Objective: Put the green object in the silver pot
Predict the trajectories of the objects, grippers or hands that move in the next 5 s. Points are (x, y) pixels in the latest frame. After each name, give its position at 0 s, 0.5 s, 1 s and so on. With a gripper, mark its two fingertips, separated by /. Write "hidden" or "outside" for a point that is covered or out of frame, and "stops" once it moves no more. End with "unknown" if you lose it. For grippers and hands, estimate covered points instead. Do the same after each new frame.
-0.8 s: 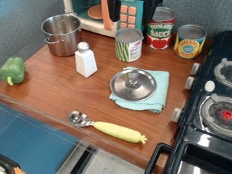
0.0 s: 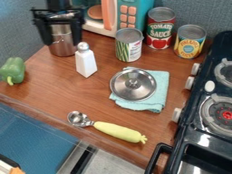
green bell pepper: (13, 71) (13, 71) (13, 71) (13, 71) (13, 71) (13, 71) (13, 71) (13, 71) (11, 72) (12, 72) (22, 43)
black robot gripper: (48, 45)/(77, 45) (33, 49)/(61, 49) (18, 53)/(45, 54) (6, 56)/(32, 57) (5, 60)/(31, 61) (4, 61)/(30, 63) (2, 62)/(28, 64) (0, 64)/(24, 66) (0, 70)/(23, 72) (1, 71)/(26, 74) (11, 42)/(36, 43)

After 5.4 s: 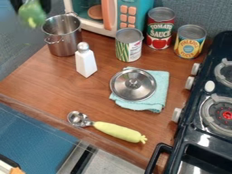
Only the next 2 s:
green bell pepper: (32, 14) (61, 9) (66, 14) (62, 33) (62, 35)
black robot gripper: (20, 13)/(46, 13) (49, 10)/(72, 9) (57, 17)/(76, 15) (54, 21)/(78, 19) (51, 12)/(76, 9)

